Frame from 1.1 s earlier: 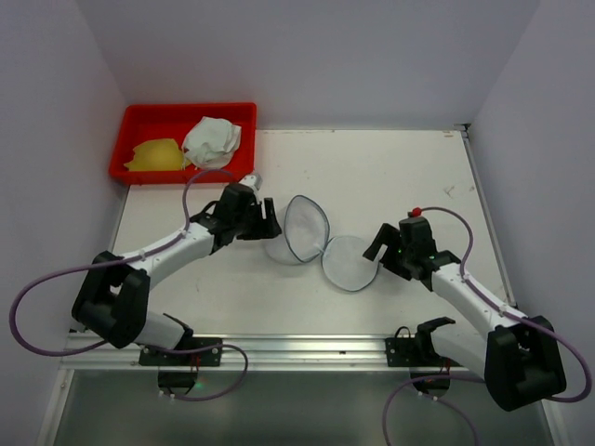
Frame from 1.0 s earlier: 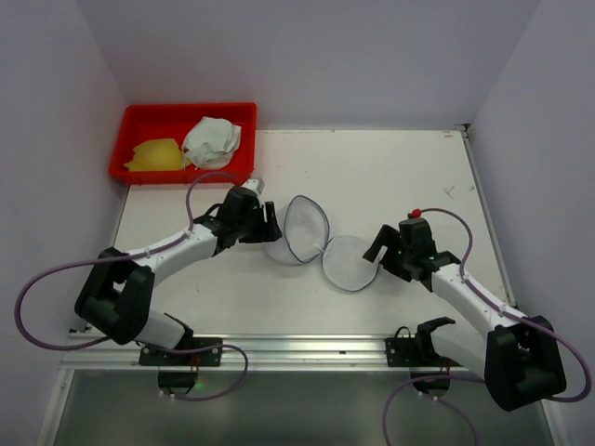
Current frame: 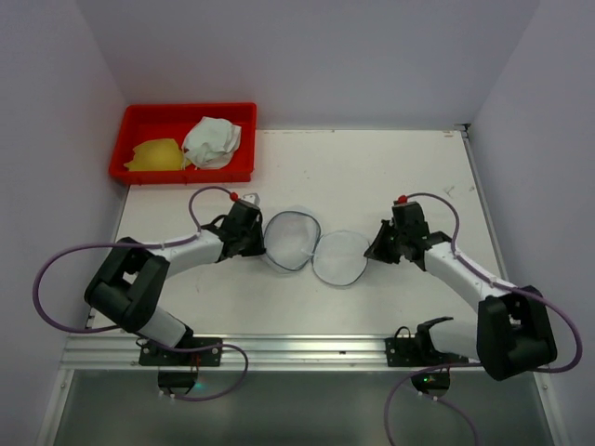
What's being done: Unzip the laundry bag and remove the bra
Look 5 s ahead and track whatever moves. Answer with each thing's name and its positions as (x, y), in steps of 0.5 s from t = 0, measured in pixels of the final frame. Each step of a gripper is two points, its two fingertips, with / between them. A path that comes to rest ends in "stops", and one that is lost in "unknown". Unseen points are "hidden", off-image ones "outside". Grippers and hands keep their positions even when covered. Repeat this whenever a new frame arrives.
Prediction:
robot's left gripper: (263, 249)/(266, 249) (285, 246)/(285, 246) (294, 255)/(294, 255) (295, 259)/(296, 259) (283, 266)/(289, 264) (247, 271)/(273, 262) (225, 219)/(254, 208) (185, 199)/(215, 186) (120, 184)/(161, 171) (89, 216)/(132, 200) (94, 225)/(136, 210)
robot's right gripper: (365, 254)/(365, 254) (348, 226)/(348, 226) (306, 231)/(306, 231) (287, 241)/(289, 241) (282, 245)/(290, 246) (282, 243)/(292, 246) (277, 212)/(303, 212) (340, 172)/(372, 176) (453, 176)/(494, 186) (469, 215)/(510, 220) (453, 217)/(494, 219)

